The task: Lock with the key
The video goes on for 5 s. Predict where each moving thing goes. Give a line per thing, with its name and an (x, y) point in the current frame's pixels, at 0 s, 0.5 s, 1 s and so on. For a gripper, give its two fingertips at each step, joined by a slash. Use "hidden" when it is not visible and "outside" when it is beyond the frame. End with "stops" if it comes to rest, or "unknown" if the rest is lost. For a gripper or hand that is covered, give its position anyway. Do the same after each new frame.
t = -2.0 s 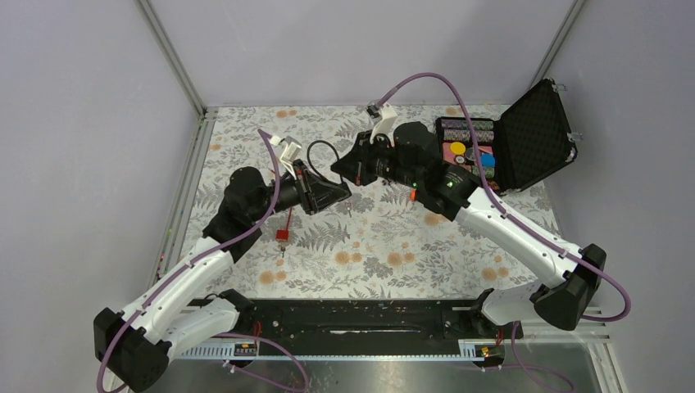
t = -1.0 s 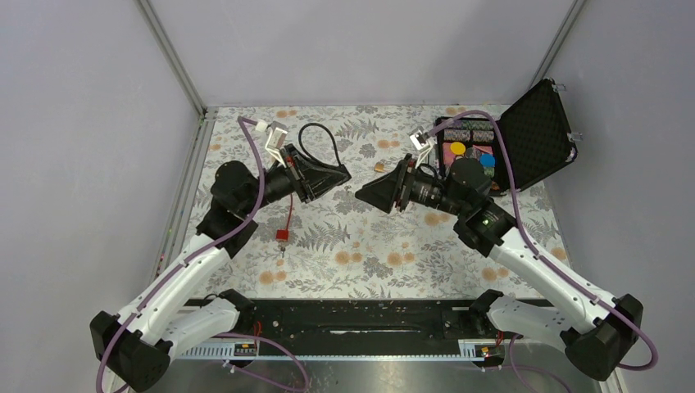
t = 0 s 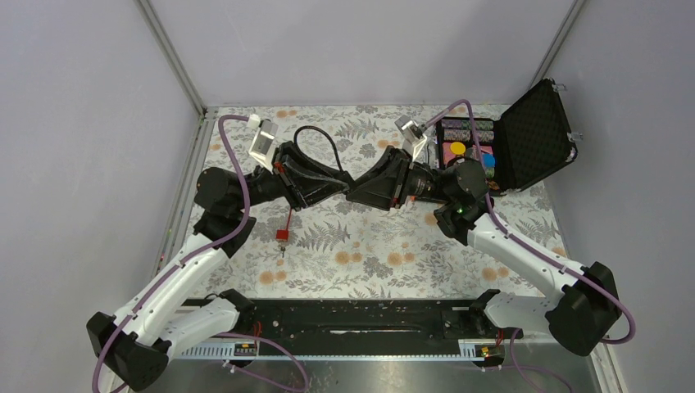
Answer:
black cable padlock: (324, 153) (324, 150) (326, 157) (326, 170) (316, 158) (318, 164) (318, 164) (322, 173) (303, 158) (314, 157) (339, 186)
silver keys of the black padlock: (350, 196) (350, 197) (352, 195) (356, 204) (350, 185) (347, 200) (344, 204) (348, 216) (344, 226) (358, 209) (361, 201)
robot's left gripper: (349, 177)/(349, 182) (347, 169)/(348, 173) (346, 177)/(349, 179) (346, 193)/(347, 196) (337, 173)/(339, 176) (339, 182)/(341, 186) (340, 182)/(341, 186) (341, 189)/(342, 193) (328, 172)/(331, 175) (331, 172)/(334, 174) (347, 202)/(351, 202)
robot's right gripper: (346, 194)/(344, 189) (345, 186)/(345, 186) (349, 192)/(349, 192) (353, 208)/(353, 208) (353, 223)/(358, 203) (344, 208)/(348, 190) (336, 200)/(337, 196) (340, 207)/(340, 207) (338, 216)/(338, 216) (354, 203)/(354, 203) (359, 194)/(359, 194)

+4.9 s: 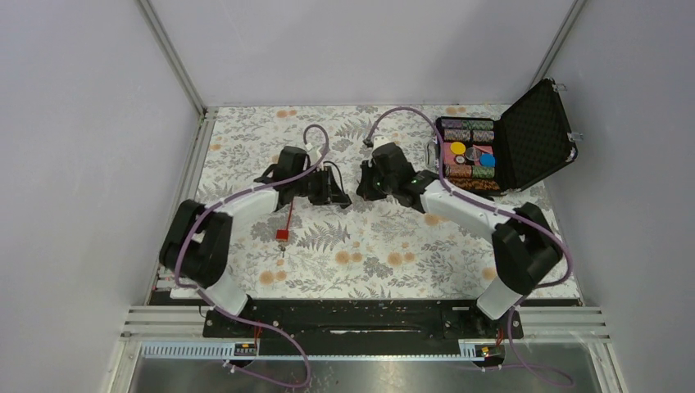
red cable padlock: (285, 211) (285, 211) (285, 211) (285, 211) (285, 211) (285, 211) (285, 211) (289, 209) (314, 191) (306, 188) (298, 172)
silver keys of the black padlock: (362, 199) (357, 209) (357, 214) (357, 214) hidden (357, 214) (357, 214) (357, 214) hidden (357, 214) (357, 214)
silver keys of the red padlock: (282, 250) (282, 250) (282, 250) (282, 250) (282, 250) (282, 250) (282, 250) hidden (328, 220) (319, 215) (322, 210)
robot's left gripper: (345, 201)/(348, 201) (349, 209)/(354, 208) (335, 204)/(347, 201) (288, 190)/(313, 185) (239, 188)/(272, 183) (220, 204)/(255, 200) (198, 206)/(234, 201) (199, 205)/(235, 200) (206, 204)/(241, 199) (258, 201)/(286, 195) (285, 191)/(305, 177)
robot's right gripper: (360, 191)/(360, 191) (358, 202)/(358, 202) (352, 205)/(368, 204) (340, 208)/(361, 207) (287, 222)/(312, 218) (274, 239)/(298, 232) (276, 236)/(297, 230) (291, 233)/(301, 230) (320, 221)/(331, 221) (312, 204)/(320, 208) (314, 198)/(320, 201)

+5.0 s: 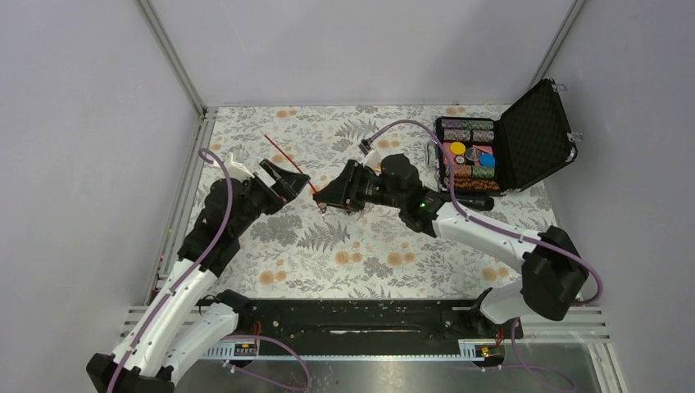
red cable padlock: (298, 170) (295, 166) (300, 160) (308, 162) (313, 166) (320, 163) (333, 156) (339, 156) (337, 152) (336, 145) (332, 135)
silver keys of the red padlock: (323, 210) (324, 211) (314, 218) (307, 225) (305, 230) (313, 228) (331, 222) (341, 226) (341, 224) (339, 220) hidden
robot's left gripper: (289, 190)/(308, 176) (311, 175)/(316, 169) (314, 171)/(315, 170) (313, 170)/(313, 170) (317, 178)/(318, 178) (308, 172)/(323, 180) (323, 190)/(333, 207) (339, 199)/(337, 220) (341, 204)/(339, 216) (340, 207)/(339, 212) (324, 185)/(327, 188)
robot's right gripper: (315, 196)/(320, 199) (315, 194)/(319, 197) (316, 196)/(323, 201) (334, 168)/(349, 164) (306, 161)/(319, 157) (306, 162)/(306, 162) (318, 152)/(318, 152) (320, 158)/(320, 158) (316, 155)/(316, 155) (317, 152)/(317, 152) (337, 164)/(349, 156)

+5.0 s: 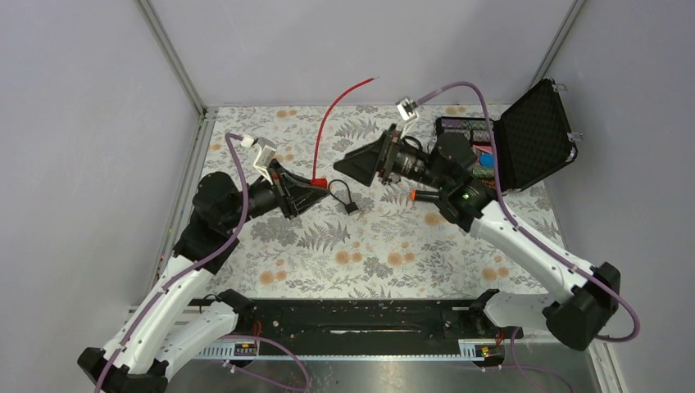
red cable padlock: (332, 135) (324, 148) (326, 166) (328, 182) (329, 175) (318, 180) (310, 190) (308, 194) (308, 190) (308, 186) (309, 170)
robot's left gripper: (326, 186)/(328, 189) (310, 193)/(315, 196) (307, 212)/(310, 217) (308, 216)/(311, 221) (311, 202)/(315, 207) (327, 201)/(329, 206) (327, 205)/(329, 212) (326, 209)/(328, 216) (325, 202)/(327, 208) (327, 200)/(330, 205) (323, 190)/(326, 193)
robot's right gripper: (335, 163)/(345, 155) (379, 158)/(396, 148) (369, 157)/(384, 136) (370, 160)/(375, 152) (360, 167)/(360, 167) (329, 171)/(329, 171) (318, 186)/(318, 186) (315, 191)/(315, 191) (316, 191)/(316, 191) (316, 186)/(316, 186) (329, 192)/(344, 174)

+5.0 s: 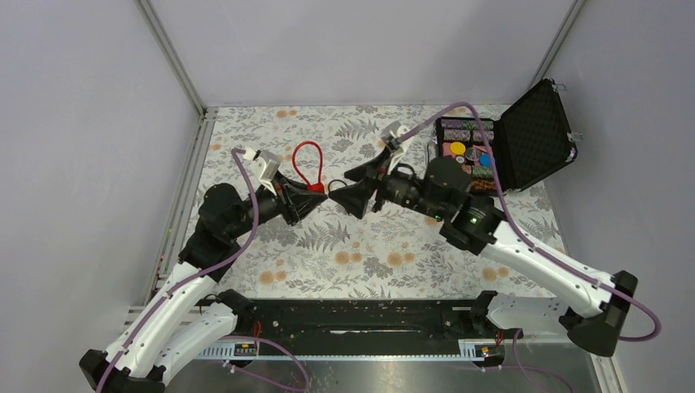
red cable padlock: (309, 168) (307, 156) (310, 150) (314, 146) (328, 173) (330, 178) (334, 195) (337, 214) (334, 227) (323, 235) (322, 235)
silver keys of the red padlock: hidden (322, 197) hidden hidden hidden (326, 193) (336, 213) (348, 233) (351, 240) (351, 239) (350, 230)
robot's left gripper: (323, 190)/(326, 193) (325, 181)/(328, 184) (327, 178)/(329, 180) (323, 175)/(328, 177) (318, 174)/(329, 179) (308, 182)/(325, 183) (304, 179)/(324, 187) (342, 192)/(340, 225) (354, 236)/(345, 256) (352, 242)/(350, 249) (349, 232)/(348, 239)
robot's right gripper: (329, 192)/(344, 173) (327, 215)/(336, 197) (314, 202)/(318, 193) (315, 191)/(315, 191) (317, 191)/(317, 191) (322, 195)/(322, 195) (330, 214)/(330, 214) (349, 235)/(349, 235) (352, 247)/(352, 247) (352, 244)/(352, 244) (352, 243)/(354, 219)

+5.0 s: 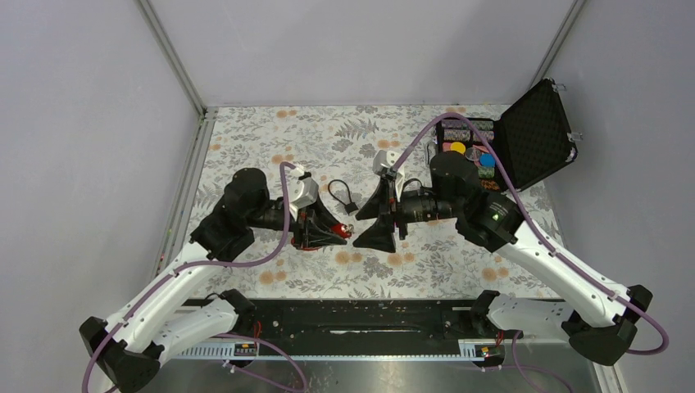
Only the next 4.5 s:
silver keys of the red padlock: (350, 229) (350, 234) (350, 234) (352, 235) (349, 240) (348, 240) (346, 236) (348, 231) (357, 221) (371, 209)
robot's left gripper: (348, 233)/(348, 240) (346, 233)/(345, 240) (346, 232)/(345, 239) (348, 239)/(347, 246) (344, 243)/(344, 249) (343, 241)/(343, 247) (342, 238)/(342, 244) (341, 236)/(342, 242) (347, 223)/(348, 230) (333, 235)/(334, 242)
robot's right gripper: (353, 242)/(355, 217) (345, 227)/(347, 218) (347, 225)/(347, 225) (351, 232)/(351, 232) (370, 215)/(370, 215) (357, 234)/(352, 211) (345, 237)/(343, 228) (345, 231)/(345, 231) (357, 217)/(357, 217) (380, 211)/(380, 211)

